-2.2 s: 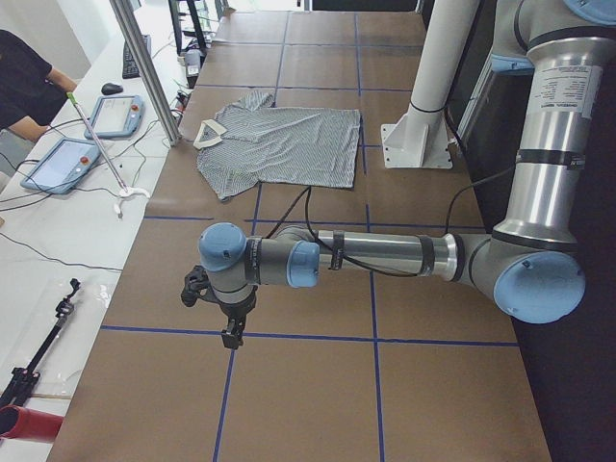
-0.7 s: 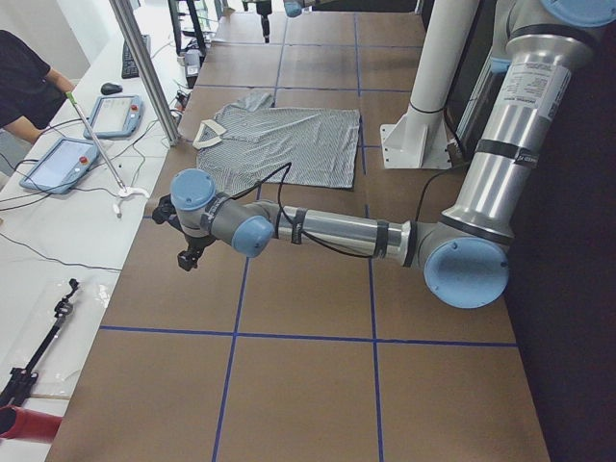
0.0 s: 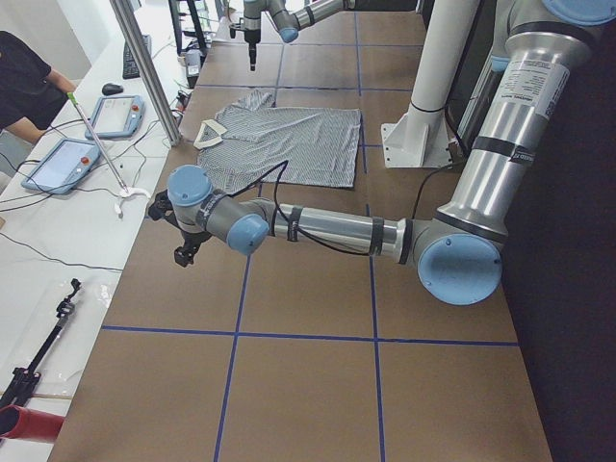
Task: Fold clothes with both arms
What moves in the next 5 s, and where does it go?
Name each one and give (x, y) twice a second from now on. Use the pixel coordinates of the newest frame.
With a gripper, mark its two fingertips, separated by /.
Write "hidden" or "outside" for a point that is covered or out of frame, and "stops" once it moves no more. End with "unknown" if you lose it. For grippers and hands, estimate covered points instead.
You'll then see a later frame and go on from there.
robot's right gripper: (252, 84)/(253, 75) (254, 94)/(254, 85) (259, 98)/(259, 89) (259, 99)/(260, 89) (258, 98)/(259, 90) (258, 96)/(258, 93) (257, 94)/(257, 94) (256, 93)/(256, 93) (256, 96)/(257, 87) (257, 97)/(258, 87) (258, 94)/(258, 93)

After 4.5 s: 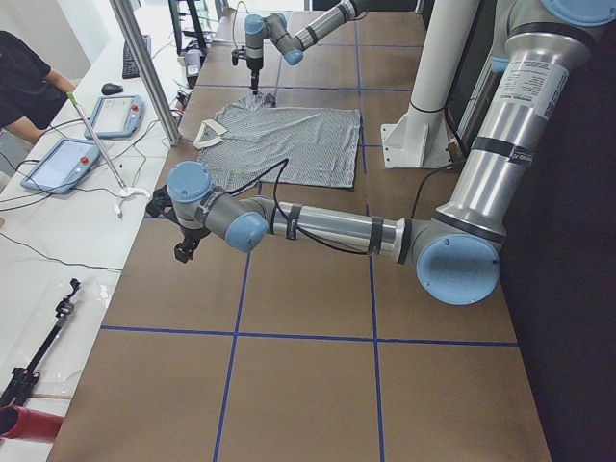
robot's left gripper: (191, 257)/(210, 231) (190, 256)/(210, 230) (190, 253)/(209, 228) (190, 252)/(209, 226) (191, 254)/(210, 227) (191, 254)/(210, 227) (191, 253)/(210, 227) (191, 253)/(209, 226) (199, 232)/(213, 206) (223, 203)/(226, 180) (233, 197)/(232, 177)
robot's right gripper: (257, 97)/(258, 87) (258, 94)/(258, 93) (256, 92)/(256, 92) (254, 91)/(254, 91) (253, 105)/(253, 105) (245, 116)/(245, 116) (241, 119)/(241, 119) (239, 122)/(240, 116) (248, 110)/(252, 98) (266, 78)/(267, 67) (276, 67)/(275, 57)

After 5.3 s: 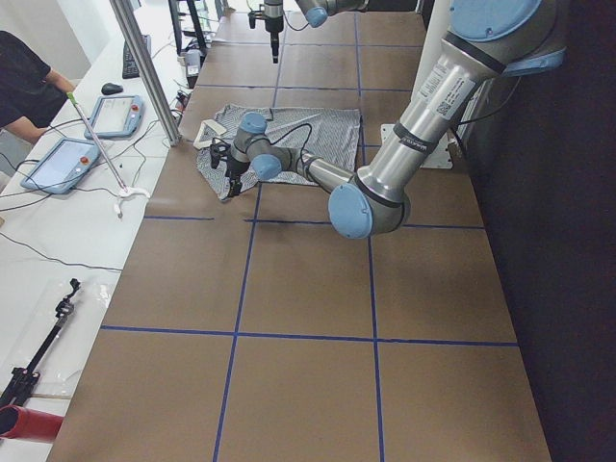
robot's left gripper: (231, 197)/(229, 178) (225, 200)/(223, 183) (229, 204)/(227, 187) (228, 205)/(226, 189) (226, 205)/(224, 190) (224, 205)/(223, 191) (224, 203)/(223, 192) (223, 195)/(223, 195) (226, 176)/(226, 176) (231, 154)/(231, 154) (236, 149)/(236, 148)

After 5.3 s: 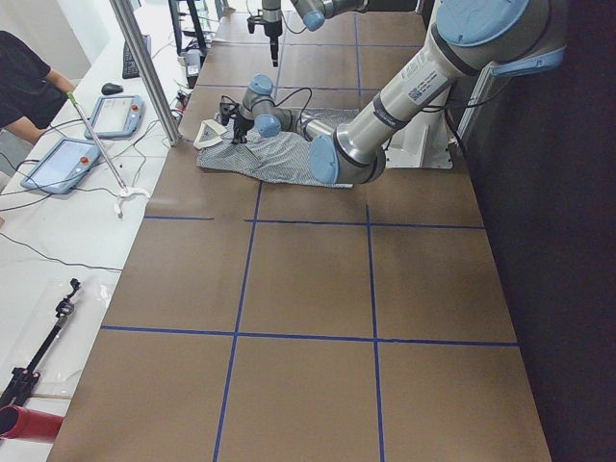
robot's left gripper: (235, 144)/(235, 144) (234, 145)/(233, 139) (237, 141)/(237, 122) (258, 150)/(259, 130) (273, 151)/(278, 131) (276, 150)/(280, 130) (276, 150)/(281, 130) (276, 150)/(281, 130) (276, 150)/(280, 129) (276, 150)/(280, 130) (281, 158)/(282, 138)
robot's right gripper: (277, 69)/(277, 58) (277, 68)/(277, 58) (277, 68)/(277, 58) (288, 68)/(289, 59) (316, 91)/(319, 83) (340, 110)/(343, 101) (349, 114)/(353, 104) (354, 117)/(358, 106) (357, 117)/(360, 110) (359, 114)/(359, 114) (357, 110)/(357, 109)

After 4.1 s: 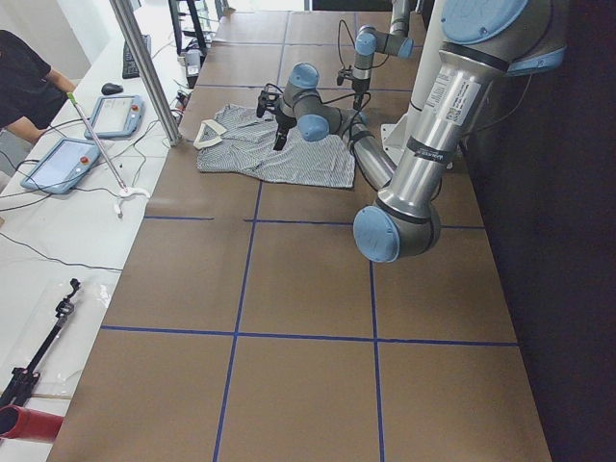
striped polo shirt: (281, 144) (281, 144) (281, 144) (281, 143) (281, 143) (281, 143) (281, 143) (281, 143) (281, 143) (284, 141) (295, 141)
robot's left gripper: (276, 150)/(280, 129) (276, 150)/(280, 130) (284, 161)/(284, 140) (322, 182)/(314, 162) (352, 190)/(341, 173) (355, 192)/(345, 176) (353, 192)/(344, 180) (350, 190)/(347, 185) (349, 185)/(349, 184) (351, 178)/(351, 178) (373, 160)/(373, 160)
robot's right gripper: (358, 117)/(359, 111) (359, 114)/(359, 114) (356, 109)/(356, 108) (353, 104)/(353, 104) (352, 103)/(352, 103) (351, 102)/(351, 102) (351, 102)/(351, 102) (351, 102)/(351, 102) (350, 102)/(350, 102) (351, 97)/(351, 97) (361, 92)/(361, 91)

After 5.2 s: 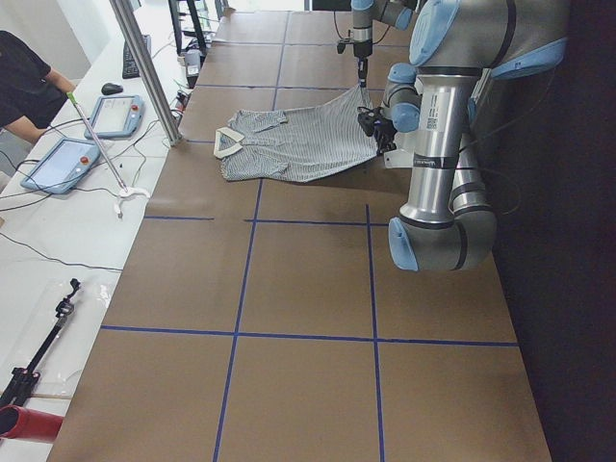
striped polo shirt: (299, 141) (295, 142) (290, 144) (286, 145) (279, 145) (273, 145) stops
robot's left gripper: (381, 155)/(381, 154) (382, 152)/(382, 151) (357, 150)/(356, 149) (316, 152)/(316, 151) (276, 162)/(276, 162) (248, 173)/(248, 172) (240, 176)/(240, 175) (236, 177)/(236, 177) (235, 175)/(235, 174) (236, 175)/(236, 171) (241, 177)/(239, 158)
robot's right gripper: (367, 87)/(367, 87) (375, 85)/(375, 85) (350, 81)/(350, 81) (309, 84)/(309, 83) (276, 88)/(276, 88) (255, 98)/(255, 98) (251, 100)/(251, 100) (250, 101)/(250, 100) (250, 101)/(250, 101) (249, 103)/(252, 100) (251, 104)/(257, 97)

